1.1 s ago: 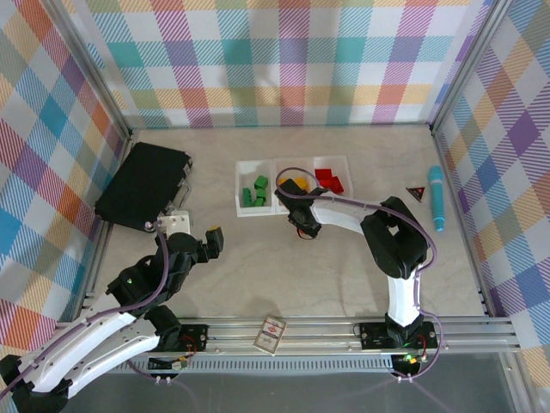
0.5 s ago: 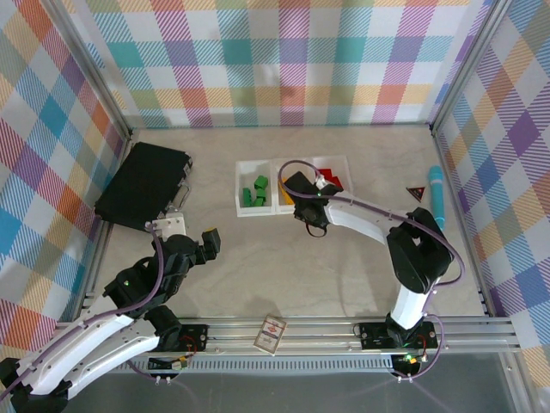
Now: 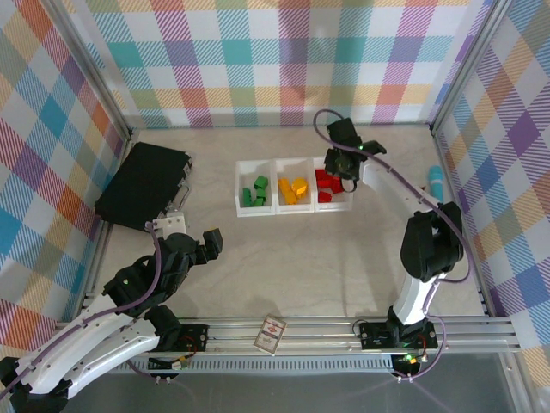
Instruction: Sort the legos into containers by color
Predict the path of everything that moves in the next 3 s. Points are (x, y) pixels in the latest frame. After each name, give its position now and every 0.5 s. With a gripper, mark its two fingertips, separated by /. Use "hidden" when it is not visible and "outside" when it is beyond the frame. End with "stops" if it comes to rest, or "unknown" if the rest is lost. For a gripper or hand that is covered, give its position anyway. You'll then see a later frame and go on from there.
robot's left gripper: (180, 235)/(213, 230) (155, 243)/(189, 234) (142, 246)/(175, 234) (142, 225)/(179, 216) (146, 220)/(180, 209) (163, 219)/(194, 213) (171, 205)/(201, 202)
robot's right gripper: (333, 168)/(339, 169) (325, 178)/(334, 178) (321, 175)/(347, 174) (350, 191)/(382, 187) (349, 210)/(378, 203) (357, 205)/(387, 200) (361, 198)/(390, 197)

